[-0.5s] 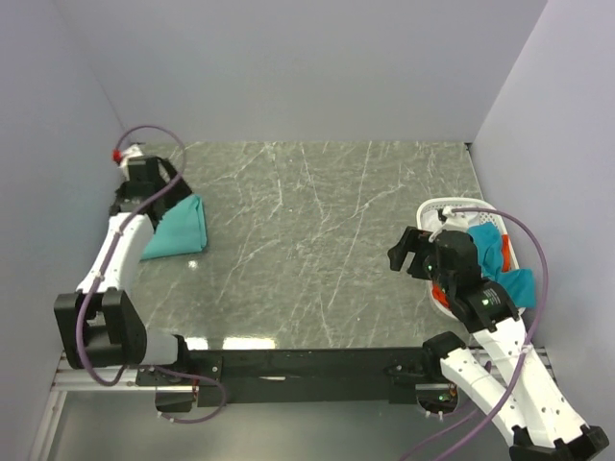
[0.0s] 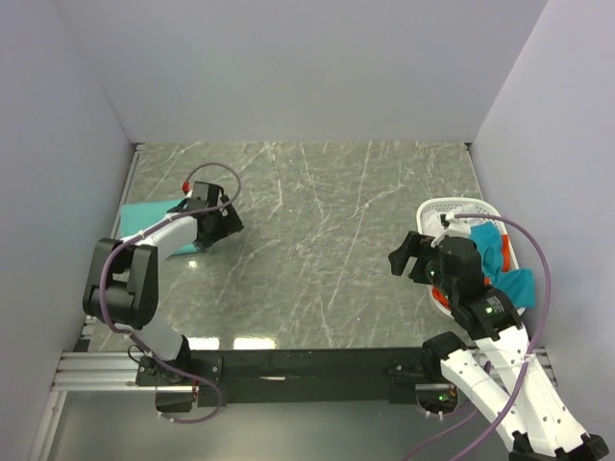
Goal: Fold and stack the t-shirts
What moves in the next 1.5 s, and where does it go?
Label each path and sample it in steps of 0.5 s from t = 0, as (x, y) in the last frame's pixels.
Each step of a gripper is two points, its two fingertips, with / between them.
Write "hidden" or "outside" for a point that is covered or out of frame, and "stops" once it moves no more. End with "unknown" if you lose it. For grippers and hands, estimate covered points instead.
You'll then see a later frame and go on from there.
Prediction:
robot's left gripper: (212, 243)/(239, 229) (196, 249)/(223, 234) (213, 241)/(243, 227) (215, 259)/(243, 242)

